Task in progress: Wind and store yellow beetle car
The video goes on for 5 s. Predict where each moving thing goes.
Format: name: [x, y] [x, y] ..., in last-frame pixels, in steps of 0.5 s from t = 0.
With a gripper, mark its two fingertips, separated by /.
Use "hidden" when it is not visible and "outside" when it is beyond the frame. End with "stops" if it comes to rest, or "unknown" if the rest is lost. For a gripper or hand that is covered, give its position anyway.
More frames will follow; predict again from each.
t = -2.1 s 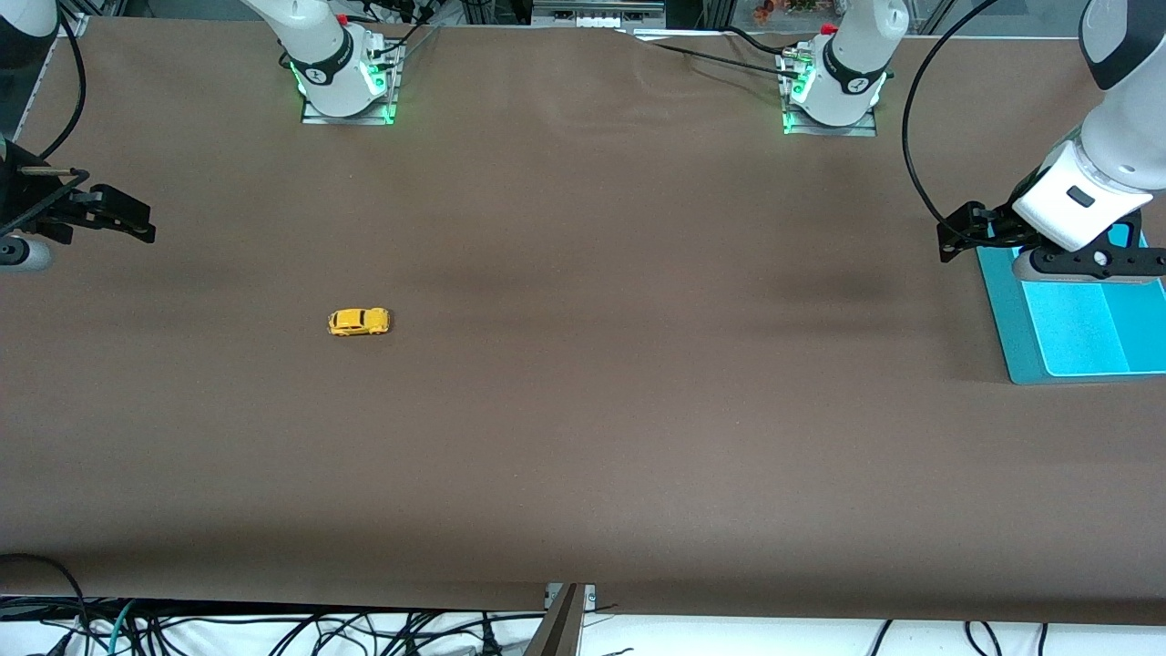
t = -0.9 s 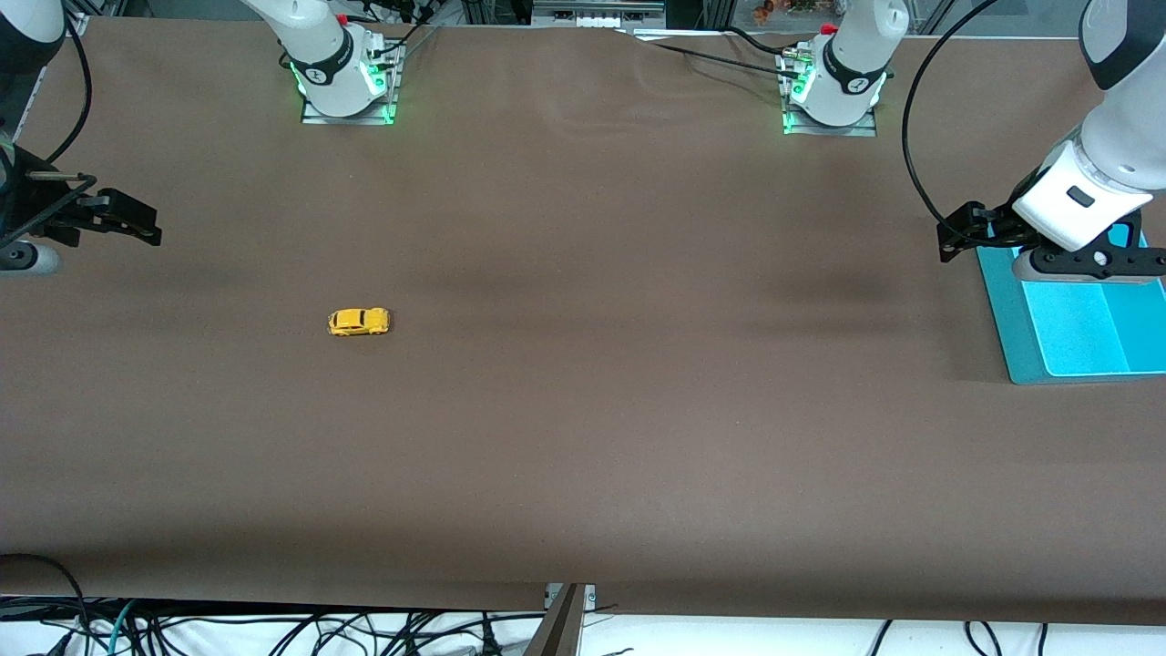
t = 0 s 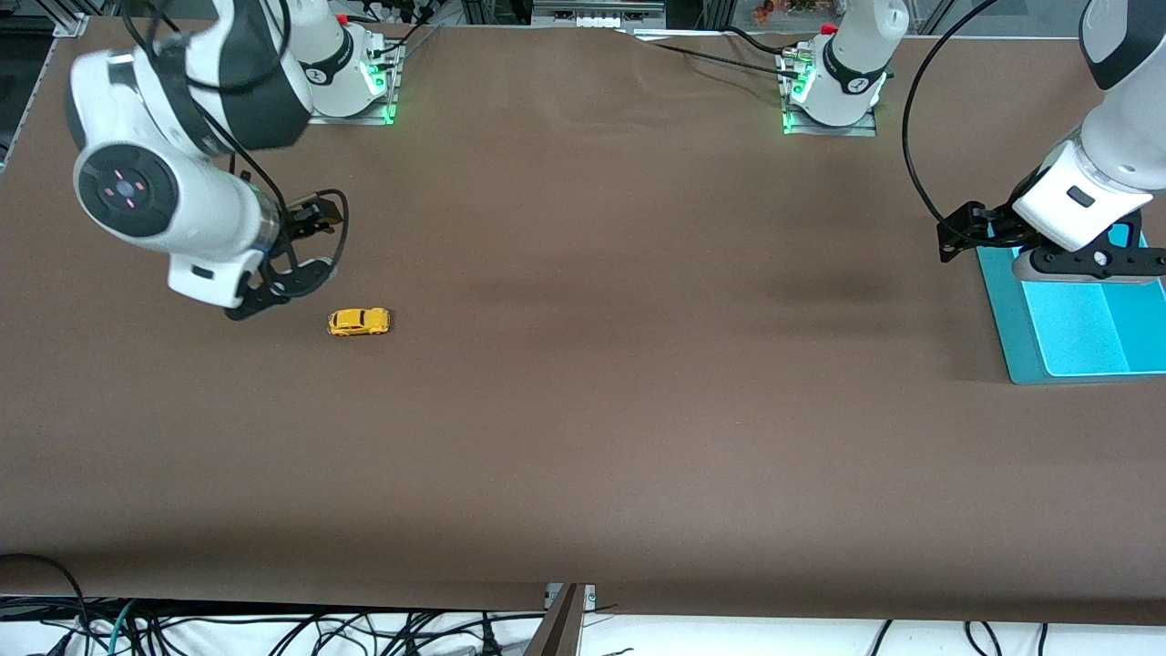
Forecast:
yellow beetle toy car: [359, 321] [359, 321] [359, 321] [359, 321] [359, 321] [359, 323] [334, 327] [290, 331] [262, 333] [313, 331] [501, 325]
robot's right gripper: [269, 258]/[326, 229] [318, 329]/[346, 282] [348, 346]/[359, 299] [357, 342]/[361, 298] [347, 345]/[348, 303] [350, 334]/[350, 316] [335, 335]/[335, 317] [265, 341]/[267, 323] [245, 342]/[248, 323] [236, 356]/[241, 314] [221, 367]/[230, 319]

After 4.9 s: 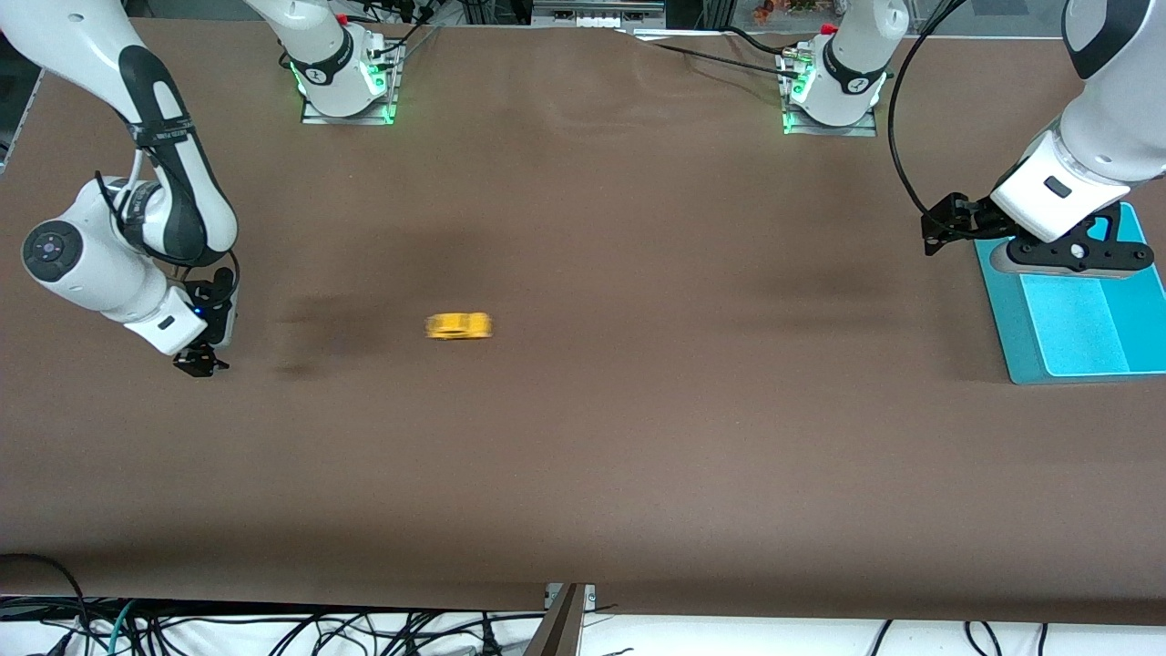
yellow beetle toy car: [459, 326] [729, 316] [951, 302] stops
robot's left gripper: [931, 247]/[1003, 252] [931, 247]/[1003, 252] [932, 247]/[1005, 251] [932, 245]/[1003, 250] [983, 247]/[1043, 277] [1001, 269]/[1038, 316] [961, 287]/[979, 334] [947, 286]/[959, 330] [948, 273]/[958, 316] [945, 286]/[949, 310] [943, 286]/[945, 310]
robot's right gripper: [222, 366]/[230, 319] [195, 377]/[219, 327] [165, 359]/[209, 319] [154, 321]/[206, 295] [155, 270]/[215, 258] [139, 264]/[206, 257] [85, 267]/[160, 264] [65, 251]/[143, 250] [62, 244]/[140, 242] stops

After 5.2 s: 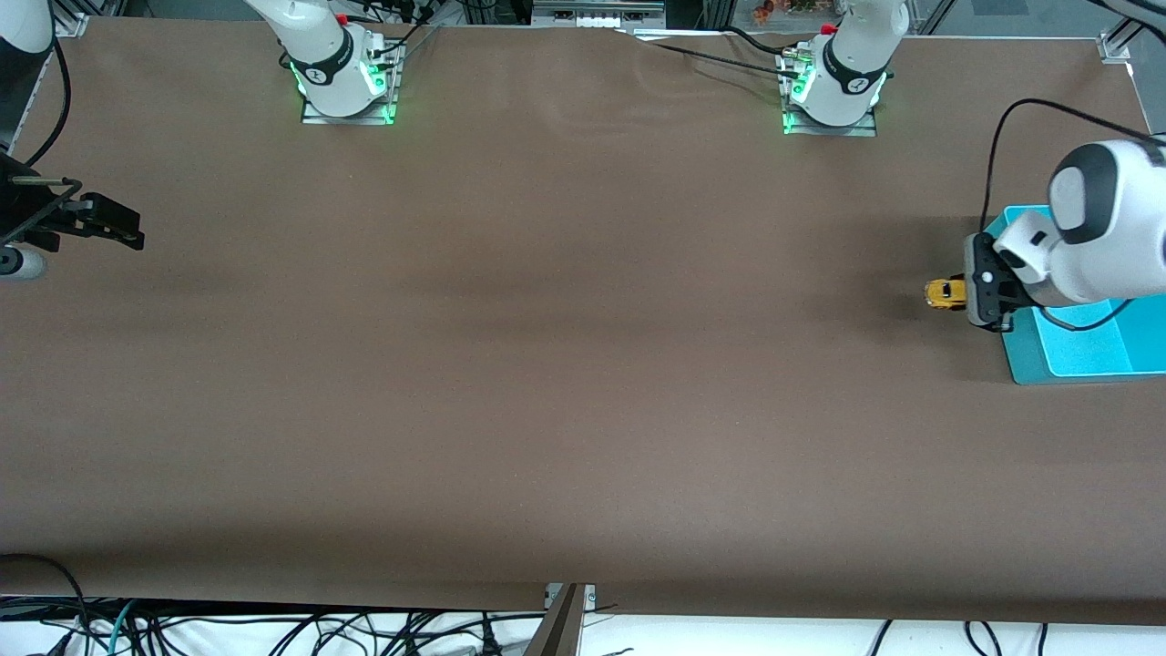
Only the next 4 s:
yellow beetle toy car: [956, 293] [1045, 276] [1090, 272] [1061, 283] [1051, 286] [1051, 286] [1051, 286] hidden [1051, 286]
robot's left gripper: [956, 281]/[957, 307] [1064, 255]/[1066, 282] [1094, 261]/[1097, 285] [1045, 274]/[1049, 300] [1090, 260]/[1098, 308] [1096, 254]/[1113, 312] [982, 256]/[1015, 311] [938, 233]/[1001, 269] [928, 231]/[999, 241]

